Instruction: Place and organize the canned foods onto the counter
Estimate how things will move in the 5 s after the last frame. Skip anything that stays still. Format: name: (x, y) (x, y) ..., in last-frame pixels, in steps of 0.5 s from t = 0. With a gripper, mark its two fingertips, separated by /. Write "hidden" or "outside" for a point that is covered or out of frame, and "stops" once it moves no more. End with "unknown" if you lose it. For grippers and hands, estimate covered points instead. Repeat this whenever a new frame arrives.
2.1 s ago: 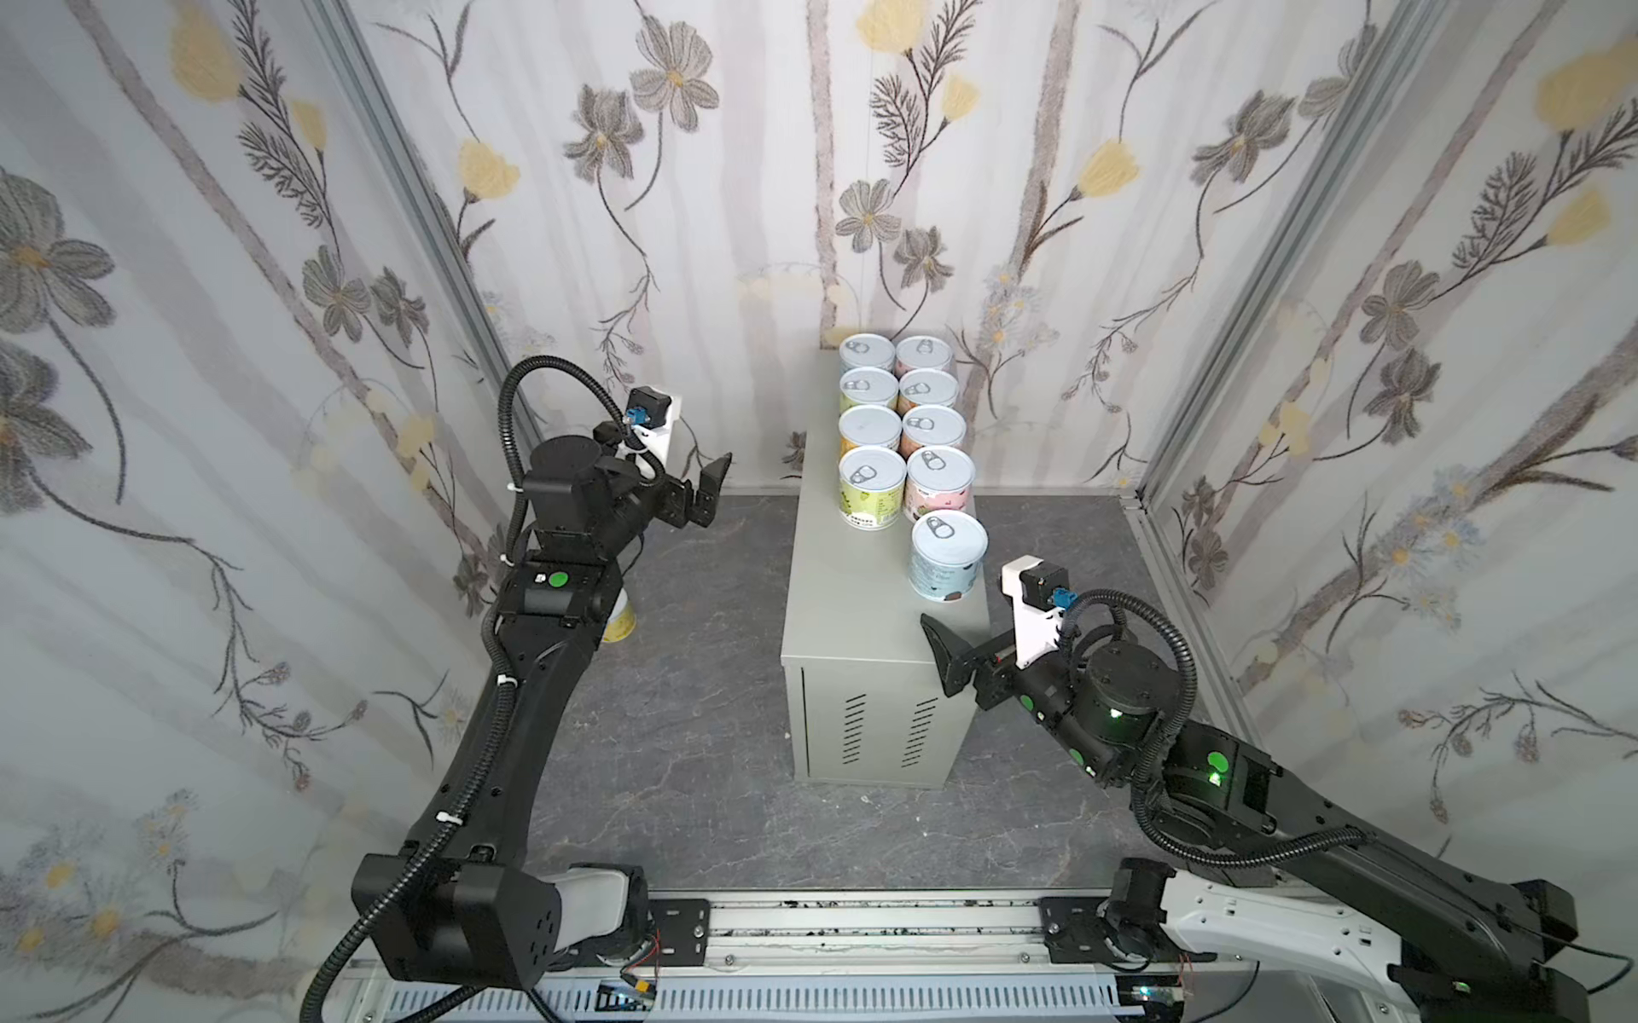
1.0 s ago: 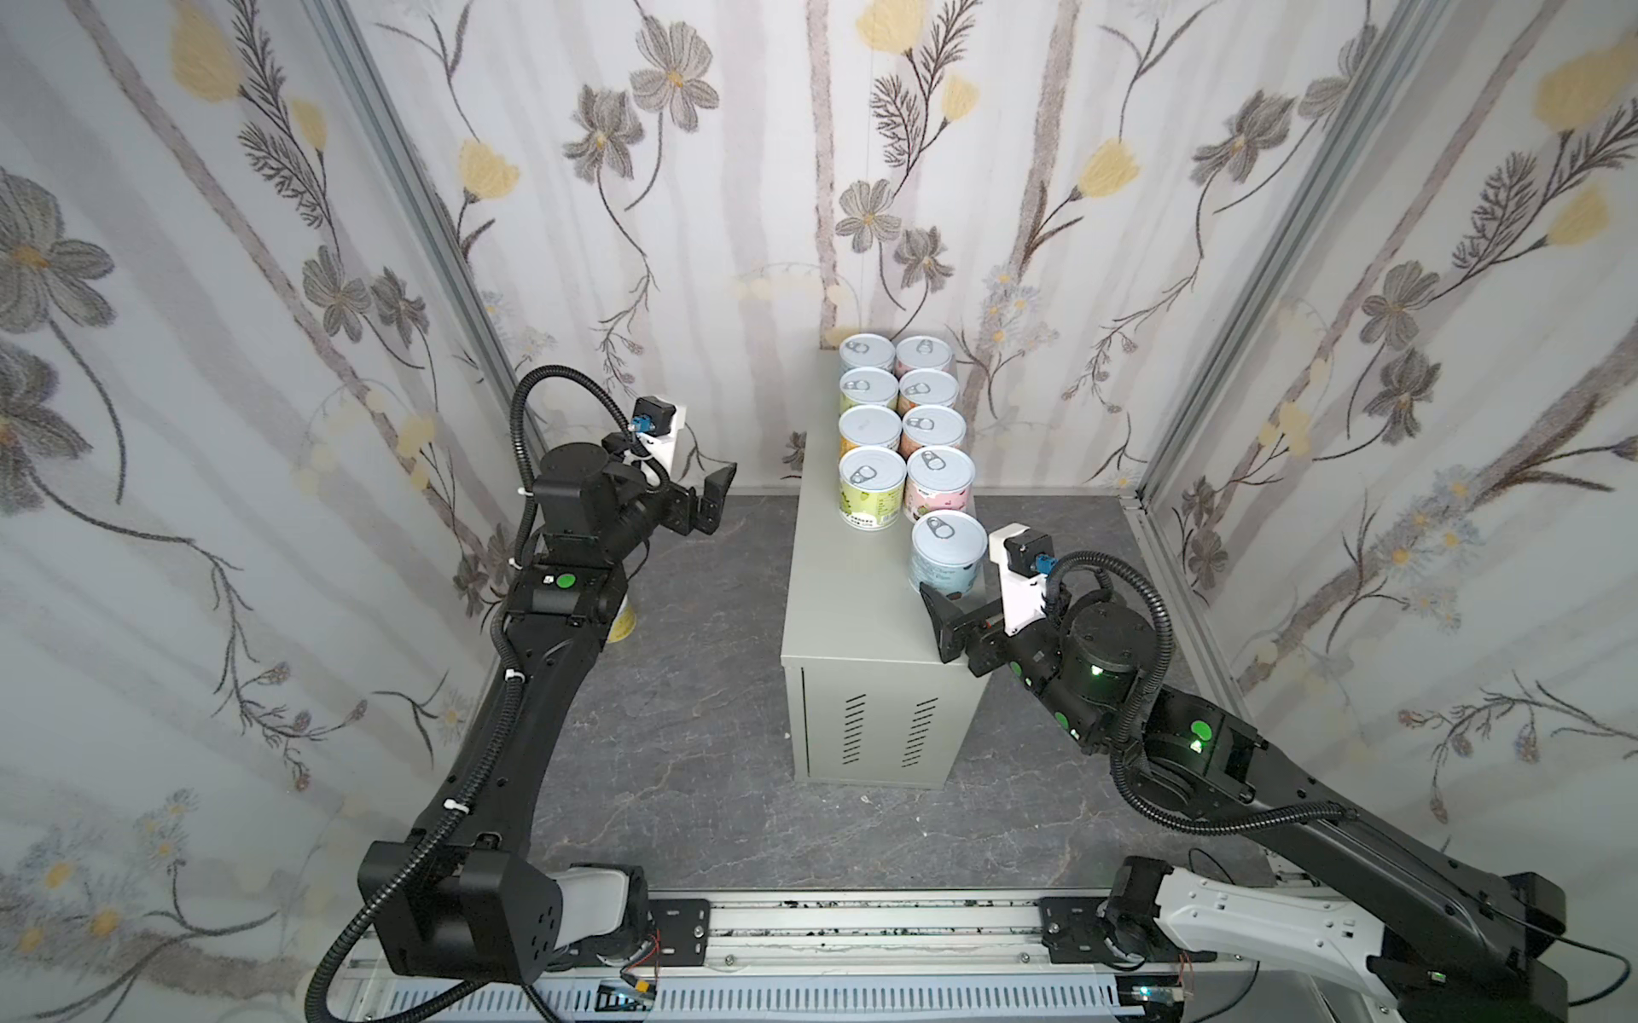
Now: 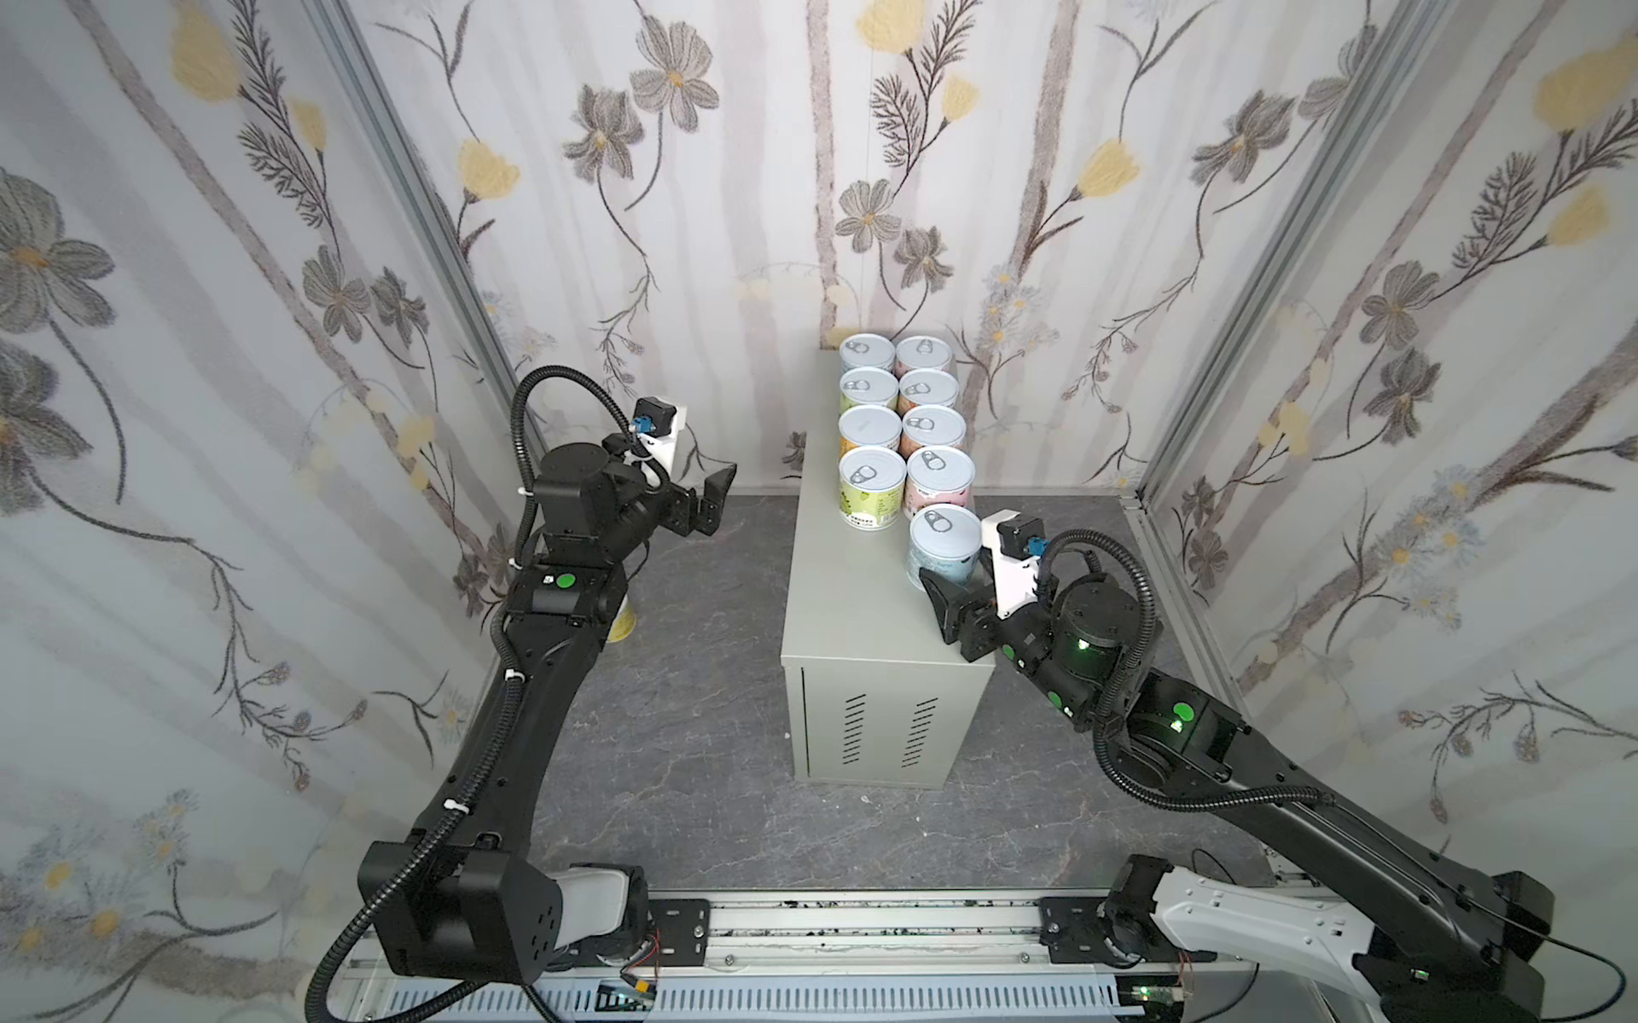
robot's left gripper: (665, 436)/(733, 468) (665, 436)/(733, 468) (665, 437)/(733, 469) (665, 437)/(733, 469) (672, 440)/(738, 472) (672, 440)/(738, 473) (670, 439)/(737, 472) (626, 493)/(697, 505) (577, 576)/(644, 566) (569, 597)/(629, 581) (576, 609)/(634, 593)
robot's right gripper: (922, 571)/(971, 548) (926, 565)/(973, 544) (925, 565)/(972, 544) (921, 564)/(973, 542) (925, 563)/(975, 542) (925, 563)/(976, 543) (923, 566)/(978, 544) (943, 599)/(1012, 562) (1006, 580)/(1086, 555) (1049, 552)/(1134, 543) (1048, 547)/(1123, 537)

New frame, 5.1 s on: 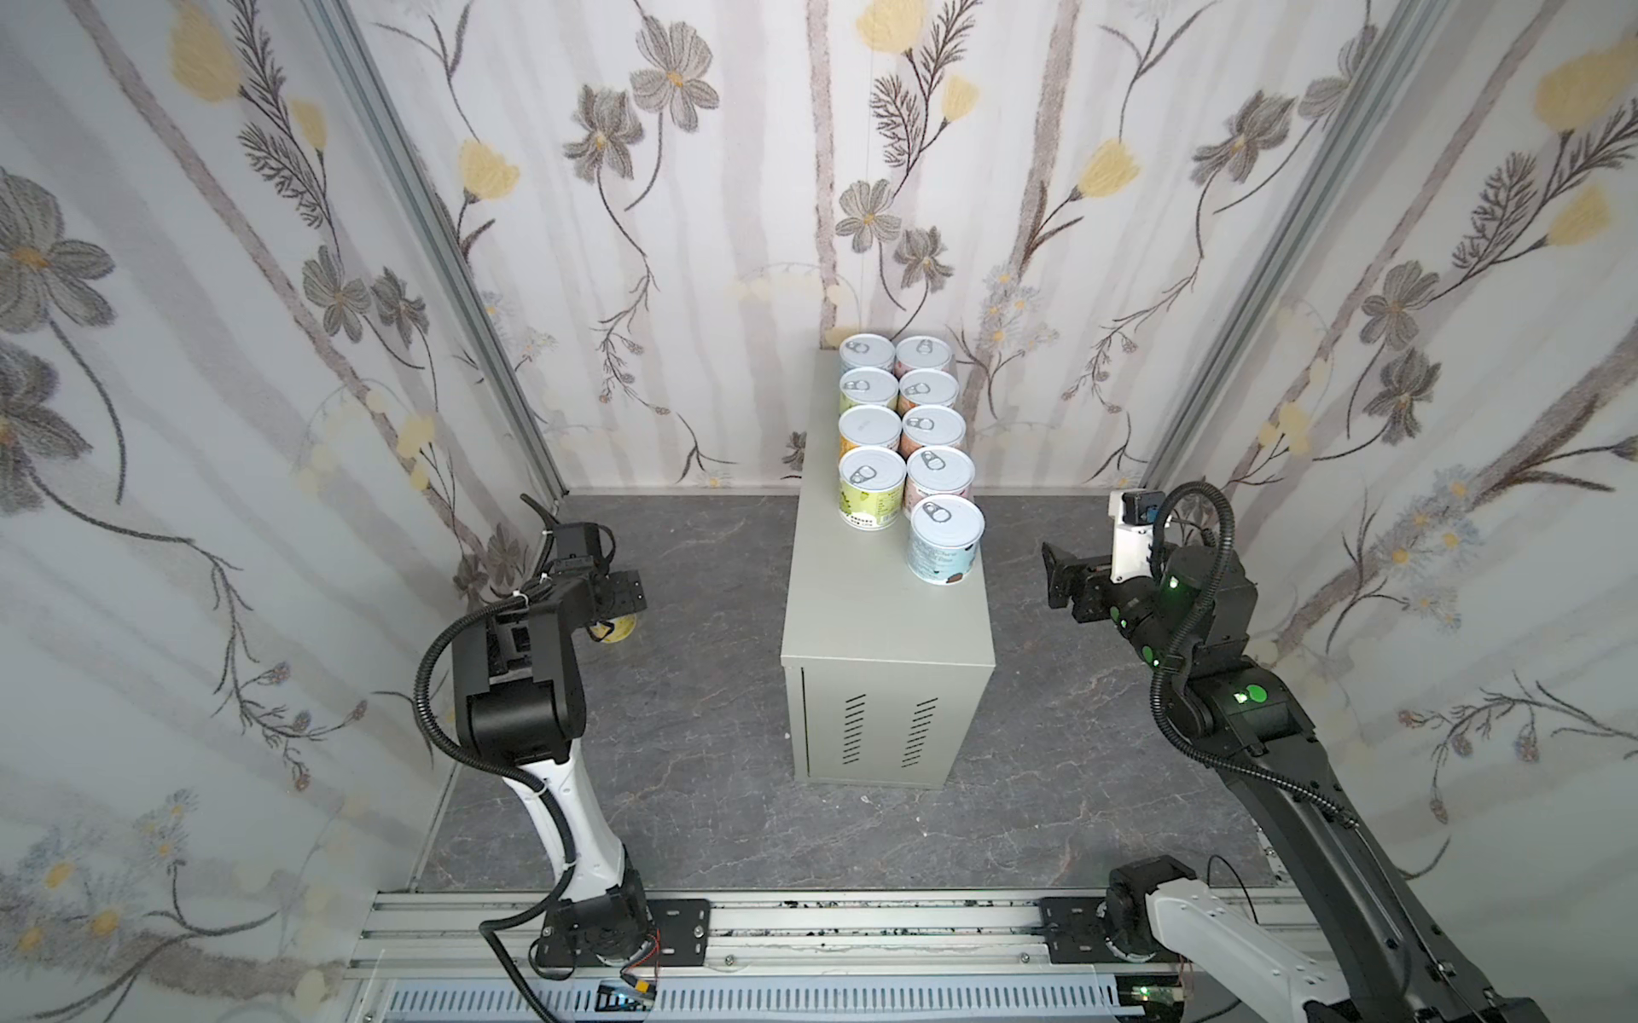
yellow can: (609, 616) (609, 621) (614, 624) hidden (740, 491) (824, 531) (845, 533) stops
robot's left gripper: (579, 610)/(633, 596) (590, 621)/(630, 610) (592, 608)/(637, 601) (601, 515)/(655, 511) (736, 469)/(789, 482) (816, 518)/(864, 543) (834, 517)/(882, 546) (836, 516)/(884, 544) (833, 521)/(884, 551) (818, 527)/(881, 569) (774, 527)/(835, 586)
robot's right gripper: (1045, 546)/(1116, 536) (1038, 540)/(1106, 527) (1035, 507)/(1103, 488) (1040, 475)/(1113, 446) (1042, 489)/(1114, 453) (1044, 505)/(1116, 463) (1052, 522)/(1128, 482) (1058, 528)/(1137, 489) (1067, 542)/(1150, 503) (1049, 546)/(1124, 504) (1027, 551)/(1090, 503)

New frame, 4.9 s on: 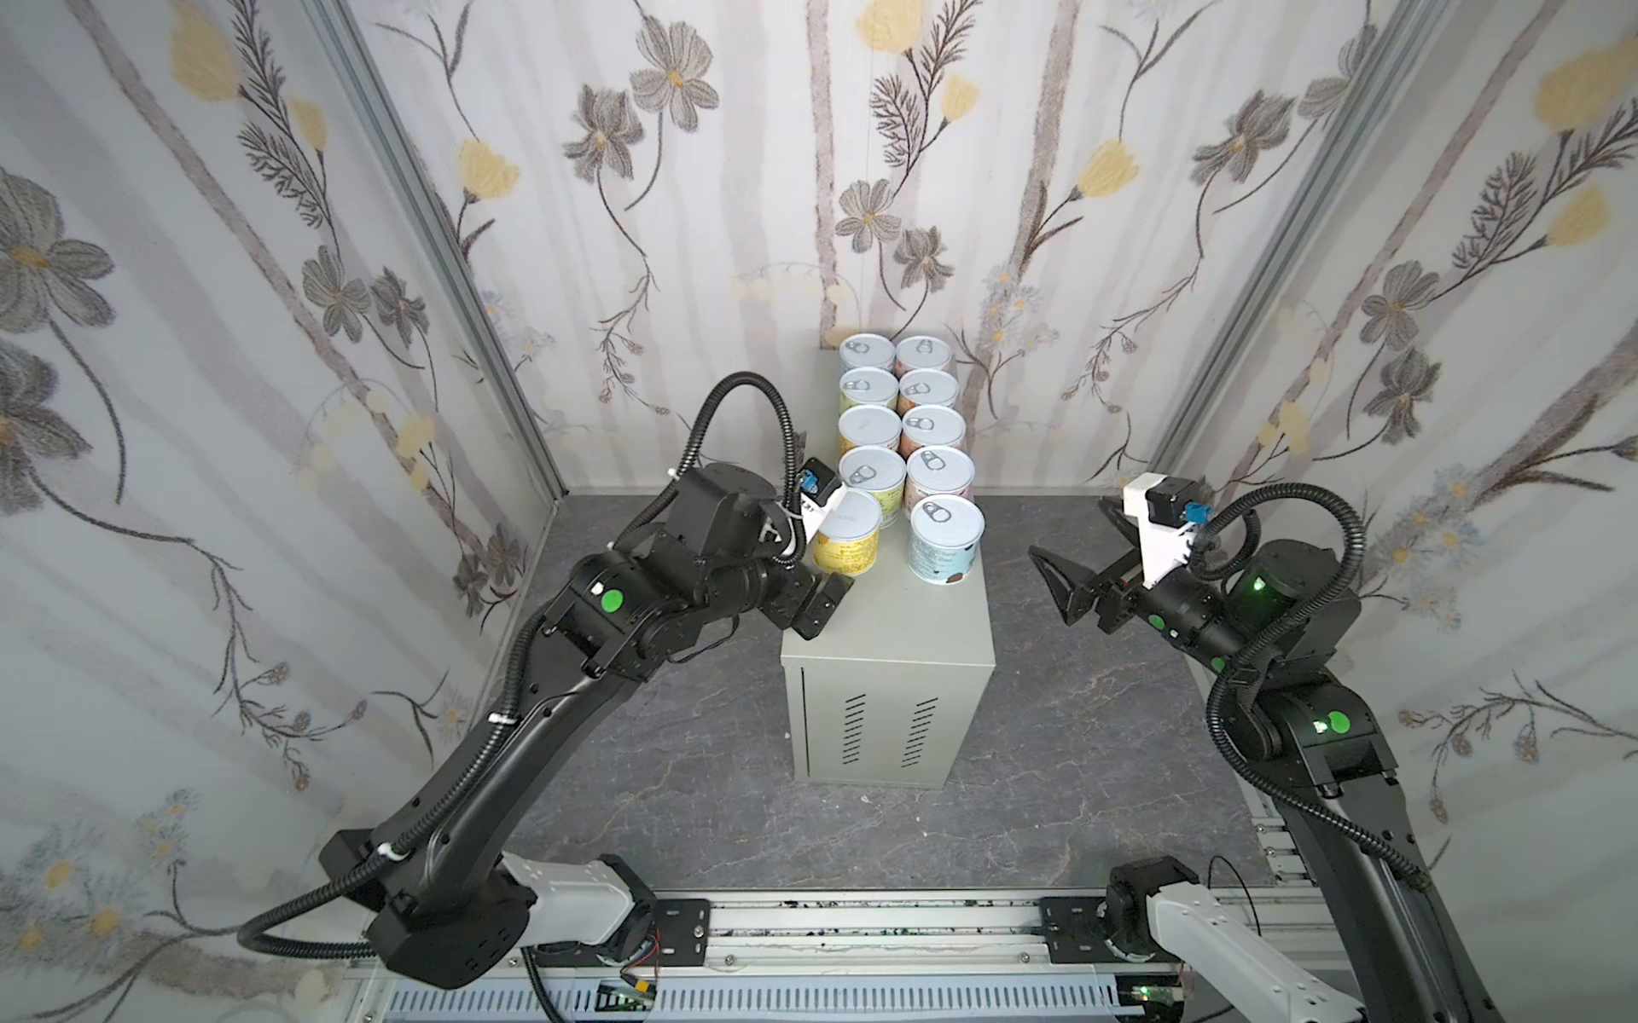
robot's left gripper: (790, 531)/(852, 587) (751, 487)/(805, 550) (796, 490)/(824, 557) (813, 501)/(830, 555) (824, 511)/(836, 553) (838, 519)/(848, 560) (846, 520)/(856, 559) (848, 518)/(859, 558) (844, 515)/(858, 563) (756, 492)/(794, 557) (619, 516)/(689, 531)
robot's right gripper: (1032, 549)/(1098, 503) (1009, 556)/(1061, 502) (952, 567)/(998, 507) (942, 559)/(986, 506) (942, 558)/(986, 507) (941, 560)/(985, 509) (940, 564)/(984, 514) (940, 565)/(984, 514) (936, 566)/(984, 510) (973, 536)/(1034, 480) (1086, 521)/(1173, 519)

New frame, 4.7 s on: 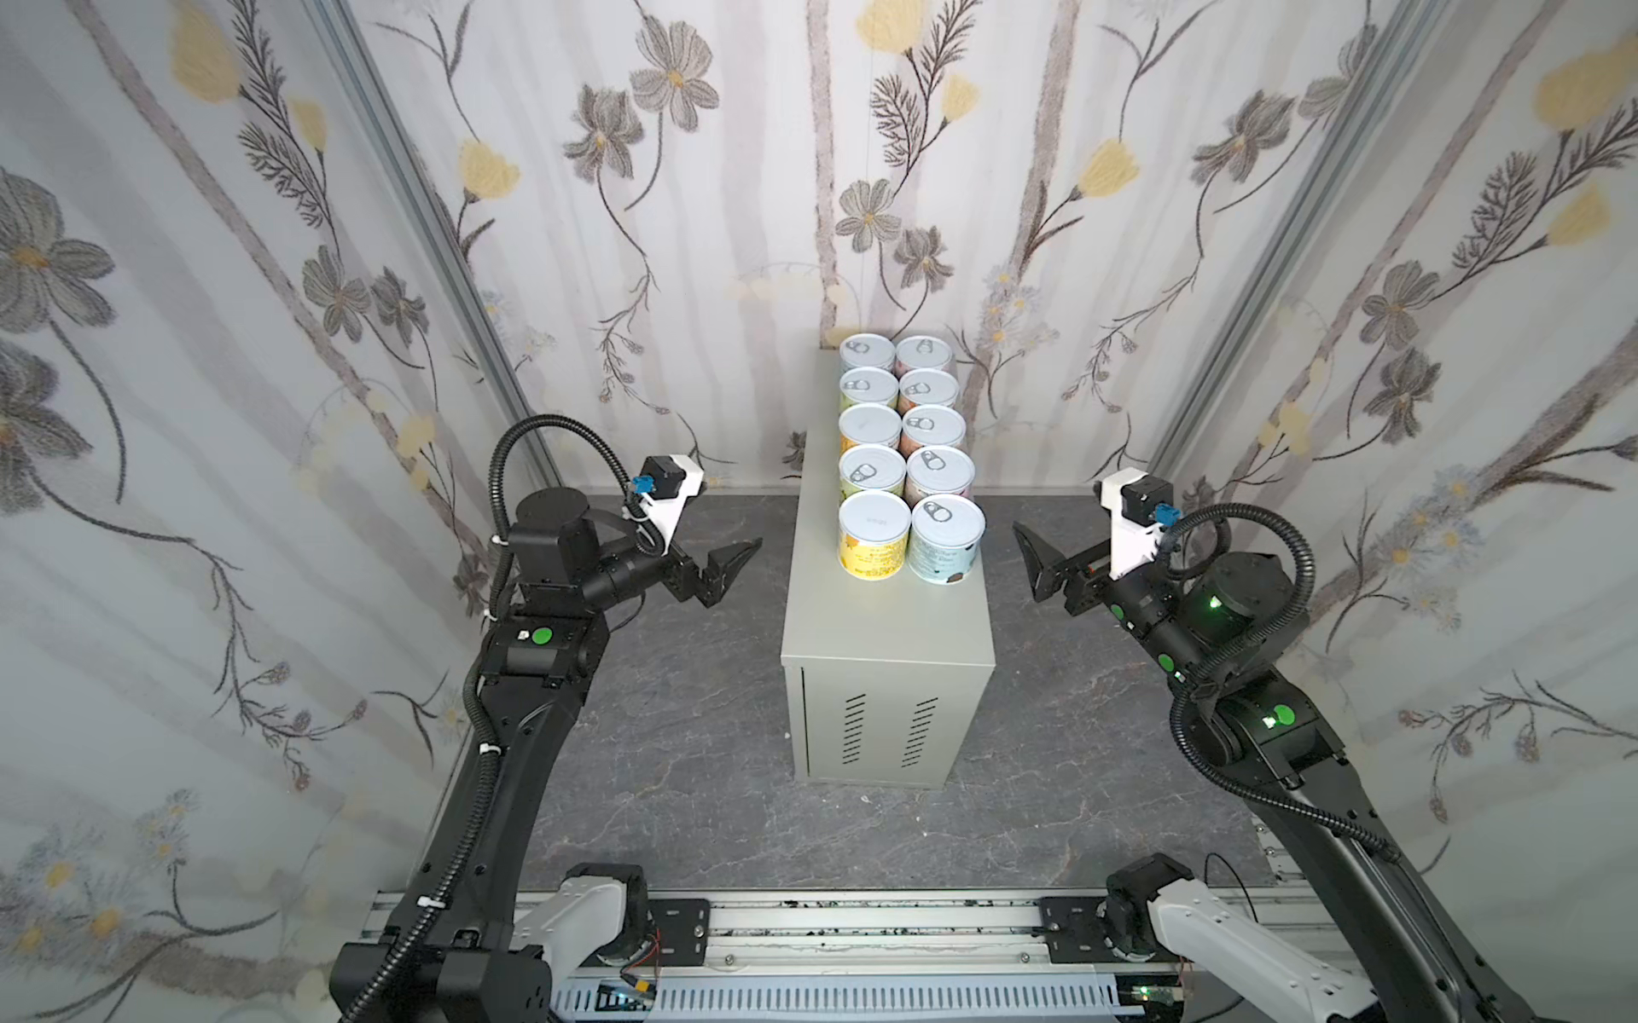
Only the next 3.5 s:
robot's left gripper: (705, 487)/(758, 539) (587, 553)/(659, 552) (573, 626)/(640, 607) (602, 653)/(663, 637) (608, 625)/(670, 612) stops
robot's right gripper: (1017, 524)/(1095, 487) (1082, 567)/(1162, 573) (1074, 617)/(1143, 631) (1071, 592)/(1138, 602) (1065, 611)/(1131, 618) (1050, 632)/(1114, 635) (1050, 619)/(1115, 622) (1051, 618)/(1115, 621)

